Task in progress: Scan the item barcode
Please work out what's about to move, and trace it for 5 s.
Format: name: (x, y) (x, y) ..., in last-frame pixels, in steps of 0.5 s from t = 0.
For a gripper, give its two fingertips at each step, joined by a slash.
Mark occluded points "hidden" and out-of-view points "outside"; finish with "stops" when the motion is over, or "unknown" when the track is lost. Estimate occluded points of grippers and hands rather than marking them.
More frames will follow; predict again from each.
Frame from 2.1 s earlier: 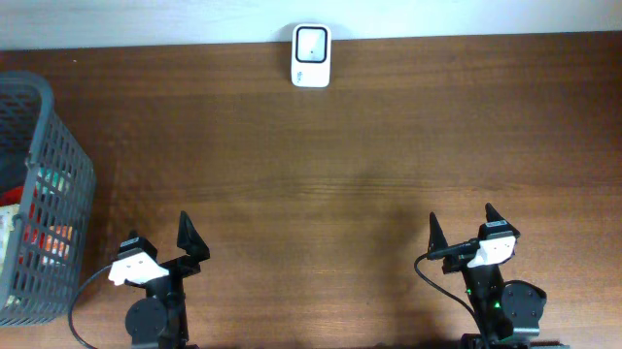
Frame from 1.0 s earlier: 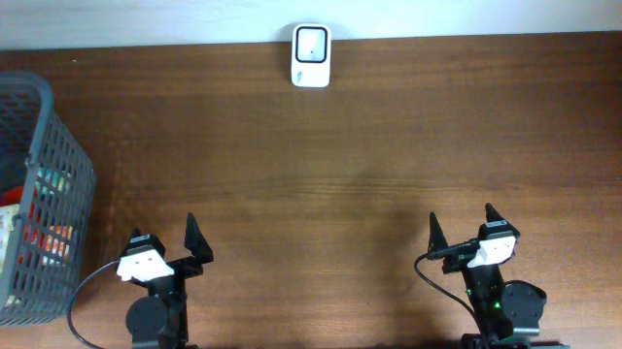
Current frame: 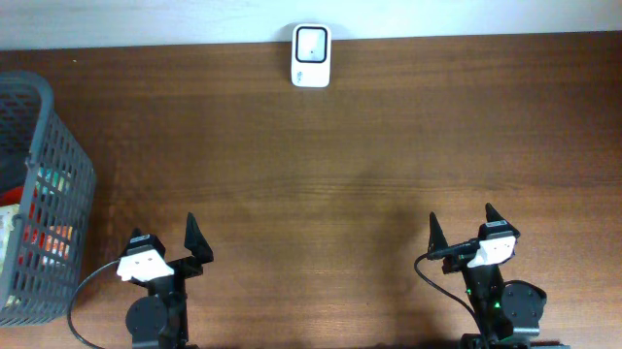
robot's left gripper: (140, 229)/(188, 215) (140, 229)/(188, 215) (140, 229)/(188, 215) (140, 229)/(188, 215) (139, 226)/(188, 213) (141, 216)/(194, 208) (146, 162)/(204, 167) (149, 119)/(206, 125) (149, 91)/(209, 102) (144, 81)/(207, 97) (146, 89)/(209, 103)

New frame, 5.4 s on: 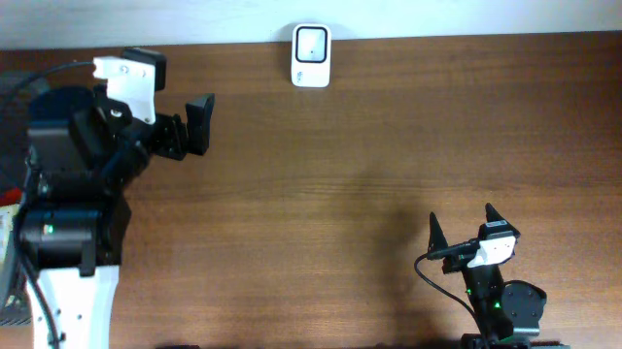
robot's left gripper: (147, 81)/(208, 93) (42, 60)/(117, 51) outside outside outside/(4, 174) outside/(14, 185) outside/(15, 204) outside/(9, 223) outside/(29, 249) outside/(25, 267) outside/(26, 268)

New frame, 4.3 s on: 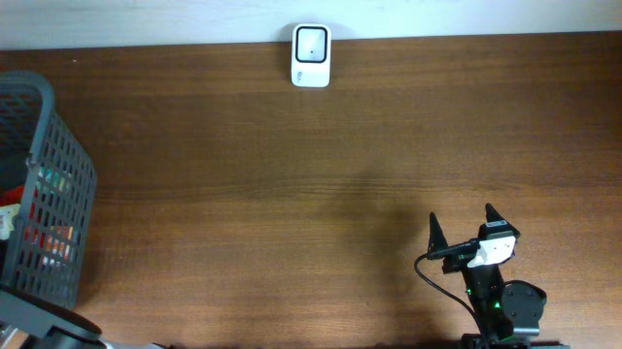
pale yellow snack bag: (4, 238) (3, 235) (3, 232) (2, 229) (0, 181) hidden (121, 44) (303, 134) (321, 171) (329, 179) (336, 192)
robot's left gripper: outside/(17, 265) outside/(26, 268) outside/(0, 277) outside outside outside (127, 69)/(128, 69) (278, 152)/(279, 152) (303, 179)/(304, 179) (317, 178)/(323, 187) (315, 145)/(346, 179)

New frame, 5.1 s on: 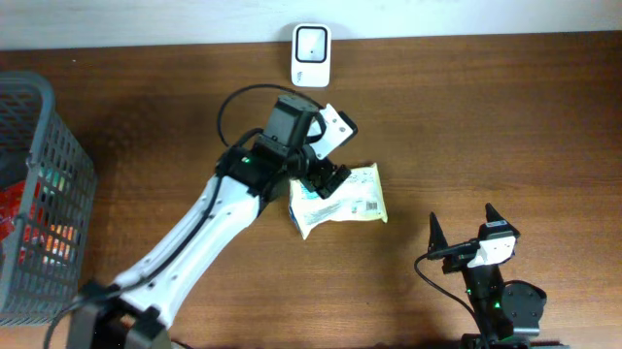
red snack packet: (18, 212) (18, 212) (18, 212) (18, 212) (18, 212) (18, 212) (18, 212) (6, 182) (24, 83) (152, 99) (224, 153)
robot's left gripper: (315, 133)/(348, 169) (162, 65)/(219, 79) outside outside outside/(28, 201) outside/(48, 212) (24, 222)/(26, 222) (0, 175)/(3, 174) (9, 90)/(13, 89) (155, 102)/(159, 102) (252, 183)/(255, 184)

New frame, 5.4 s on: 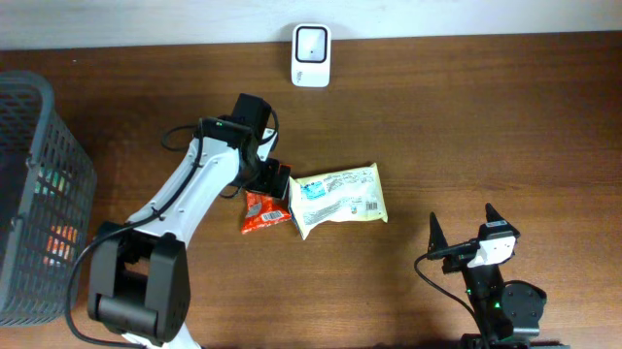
small green tissue pack: (52, 181) (52, 181) (52, 181) (52, 181) (53, 182) (54, 183) (55, 184) (54, 185) (25, 163) (39, 104) (134, 119)
robot's left gripper: (238, 180)/(281, 189) (175, 73)/(230, 76) outside outside/(2, 135) (18, 197)/(51, 161) (40, 196)/(61, 172) (37, 195)/(60, 170) (42, 193)/(58, 175) (41, 180)/(44, 176) outside (189, 103)/(194, 101)

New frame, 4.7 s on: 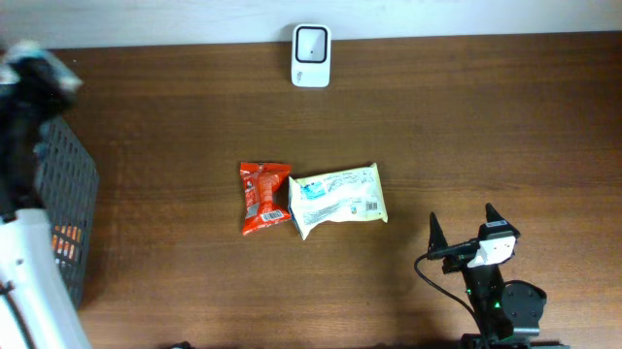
pale yellow snack bag: (337, 200) (337, 200) (346, 201) (360, 204) (365, 206) stops
red snack packet: (264, 197) (264, 197) (277, 199) (298, 201) (306, 203) stops
small green tissue pack: (60, 74) (182, 148) (242, 184) (260, 194) (267, 198) stops
small orange pack: (64, 243) (64, 243) (64, 243) (64, 243) (64, 243) (64, 243) (65, 244) (67, 244) (70, 245) (71, 252) (14, 220)
robot's left gripper: (44, 71)/(49, 67) (227, 151)/(232, 150) (221, 188)/(226, 188) (260, 191)/(274, 193) (232, 131)/(275, 135) (2, 114)/(60, 75) outside/(1, 194) (25, 259)/(49, 212) (50, 270)/(74, 227) (65, 259)/(74, 243) (7, 222)/(16, 208)

